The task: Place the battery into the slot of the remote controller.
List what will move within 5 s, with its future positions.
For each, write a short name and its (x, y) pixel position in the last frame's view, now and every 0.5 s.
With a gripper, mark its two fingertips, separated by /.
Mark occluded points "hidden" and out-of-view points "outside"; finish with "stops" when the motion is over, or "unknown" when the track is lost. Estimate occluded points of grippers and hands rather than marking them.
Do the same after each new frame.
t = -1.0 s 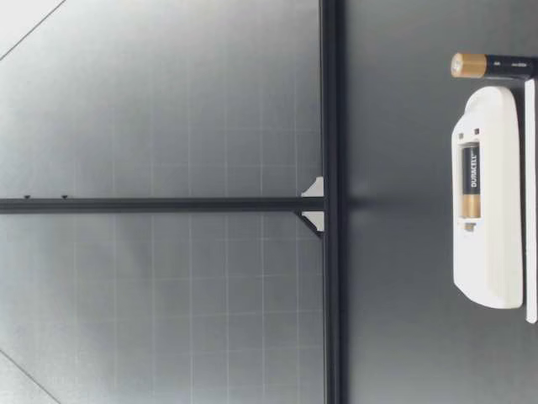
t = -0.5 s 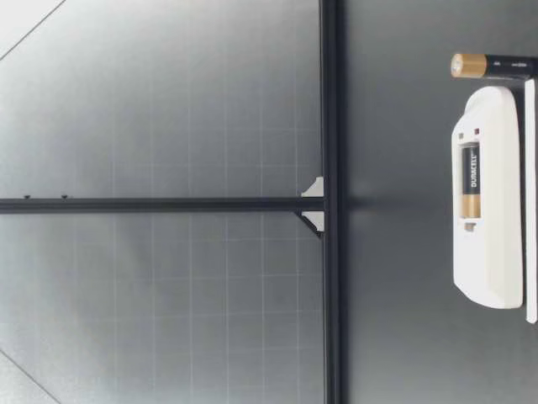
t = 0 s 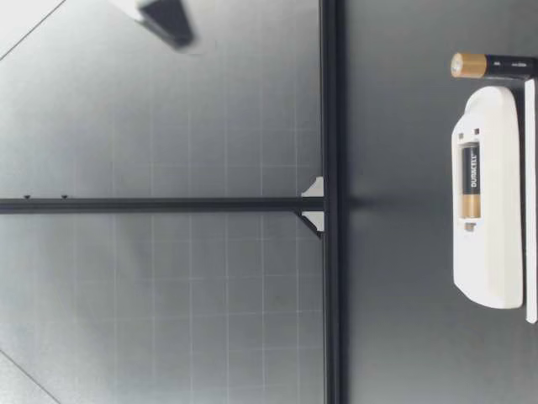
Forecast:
black and copper AA battery: (494, 66) (494, 66) (494, 66) (494, 66) (494, 66) (486, 73) (413, 109) (376, 140) (401, 160) (430, 165) (454, 166)
robot's left gripper: outside outside outside outside outside outside outside (308, 329)/(308, 329) (410, 284)/(410, 284) (451, 274)/(451, 274) (452, 272)/(452, 272)
robot's right gripper: (150, 32)/(150, 32) (282, 56)/(270, 71) (389, 54)/(357, 73) (441, 57)/(401, 75) (461, 57)/(419, 76) (449, 61)/(433, 68) (360, 94)/(351, 99) (304, 117)/(299, 119) (364, 136)/(356, 136) (395, 142)/(385, 143) (421, 143)/(410, 144)

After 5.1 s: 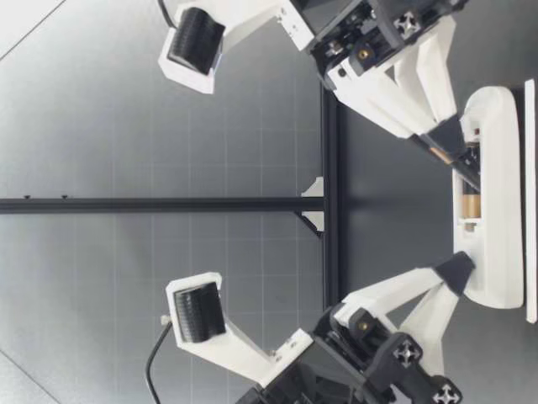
black and copper AA battery: (458, 167) (467, 175) (472, 173) (472, 173) (472, 173) (472, 173) (474, 174) (476, 176) (479, 178) stops
robot's left gripper: (452, 272)/(452, 272) (452, 271)/(452, 271) (452, 272)/(452, 272) (452, 272)/(452, 272) (453, 273)/(453, 273) (452, 273)/(452, 273) (453, 273)/(453, 273) (454, 274)/(454, 274) (421, 246)/(421, 246) (430, 165)/(430, 165) (450, 172)/(450, 172)
robot's right gripper: (424, 142)/(413, 142) (441, 149)/(429, 149) (448, 146)/(419, 146) (335, 144)/(350, 121) (363, 90)/(366, 88) (398, 114)/(399, 113) (416, 120)/(418, 119) (437, 131)/(438, 129) (374, 92)/(376, 91) (352, 72)/(353, 71) (346, 73)/(347, 72)

